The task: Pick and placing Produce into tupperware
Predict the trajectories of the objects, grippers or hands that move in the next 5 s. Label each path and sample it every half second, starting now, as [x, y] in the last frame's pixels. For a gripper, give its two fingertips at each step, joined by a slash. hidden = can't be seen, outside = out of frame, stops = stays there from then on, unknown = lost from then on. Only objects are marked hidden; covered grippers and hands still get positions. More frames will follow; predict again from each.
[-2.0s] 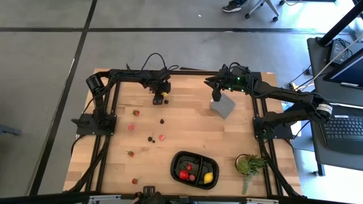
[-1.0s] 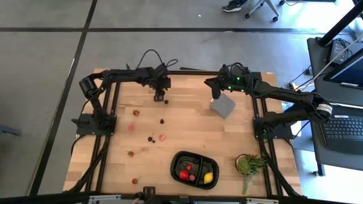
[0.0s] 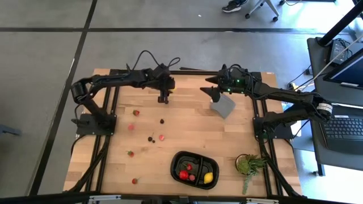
yellow lemon: [171, 88] [179, 92] [184, 95] [185, 94] [185, 94] [185, 93] [185, 101] [185, 100] [186, 97] stops
robot's left gripper: [173, 85]/[173, 92] [182, 88]/[182, 95] [187, 92]/[186, 100] [189, 91]/[188, 98] [189, 90]/[188, 98] [189, 90]/[188, 99] [189, 93]/[188, 101] [189, 92]/[188, 100] [189, 90]/[188, 98] stops
robot's right gripper: [200, 88]/[205, 80] [195, 93]/[200, 86] [186, 98]/[189, 90] [182, 99]/[185, 90] stops

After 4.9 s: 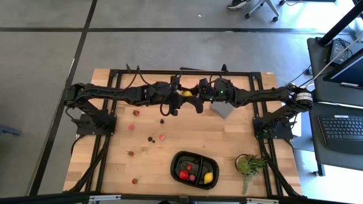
yellow lemon: [187, 95] [190, 98] [200, 129] [203, 157] [205, 180] stops
robot's left gripper: [189, 89]/[189, 98] [184, 87]/[184, 97] [171, 91]/[171, 102] [169, 93]/[169, 103] [168, 95]/[169, 105] [168, 95]/[169, 105] [165, 95]/[166, 105] [164, 93]/[165, 102] [164, 91]/[166, 101] [166, 89]/[168, 97] [166, 96]/[170, 103]
robot's right gripper: [182, 98]/[183, 92] [184, 102]/[186, 97] [197, 135]/[197, 128] [208, 166]/[209, 158] [206, 175]/[207, 167] [206, 178]/[208, 164] [201, 152]/[201, 136] [201, 116]/[204, 102] [202, 111]/[206, 101] [198, 109]/[202, 102] [198, 109]/[202, 102]

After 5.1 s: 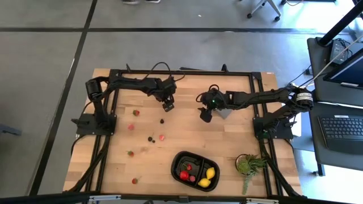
blackberry: hidden hidden hidden hidden [179, 152] [179, 160] [180, 166] stops
robot's left gripper: [166, 97]/[170, 104] [165, 99]/[169, 105] [167, 101]/[168, 104] [173, 114]/[173, 117] [182, 144]/[180, 148] [183, 158]/[180, 161] [182, 157]/[178, 164] [169, 120]/[169, 128] [164, 113]/[164, 121] [164, 117]/[164, 123] [163, 118]/[163, 123]

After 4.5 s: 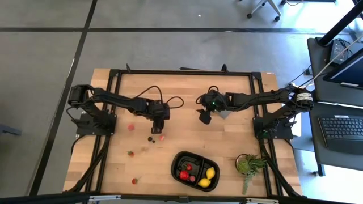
blackberry: hidden hidden hidden hidden hidden hidden [178, 155] [183, 165] [186, 165] stops
robot's left gripper: [164, 117]/[164, 123] [163, 118]/[163, 123] [163, 119]/[163, 124] [164, 120]/[164, 124] [162, 121]/[162, 124] [171, 128]/[170, 130] [181, 155]/[179, 158] [185, 163]/[182, 166] [184, 160]/[180, 165] [167, 138]/[164, 143] [163, 132]/[160, 137]

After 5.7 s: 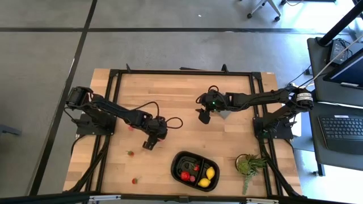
pink raspberry: [162, 138] [162, 138] [162, 138] hidden hidden hidden hidden hidden [181, 162] [181, 164] [180, 165]
robot's left gripper: [163, 135]/[161, 140] [165, 136]/[163, 141] [166, 134]/[163, 142] [165, 134]/[163, 143] [165, 136]/[163, 144] [165, 137]/[164, 141] [173, 143]/[172, 146] [184, 158]/[182, 161] [185, 162]/[182, 165] [180, 147]/[175, 157] [151, 126]/[155, 136]

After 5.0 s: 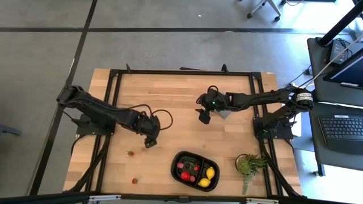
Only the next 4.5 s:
robot's left gripper: [151, 126]/[155, 136] [148, 131]/[152, 140] [149, 134]/[153, 144] [149, 134]/[152, 143] [149, 134]/[151, 140] [152, 138]/[153, 141] [178, 146]/[177, 149] [186, 160]/[184, 163] [184, 158]/[179, 166] [166, 140]/[163, 151]

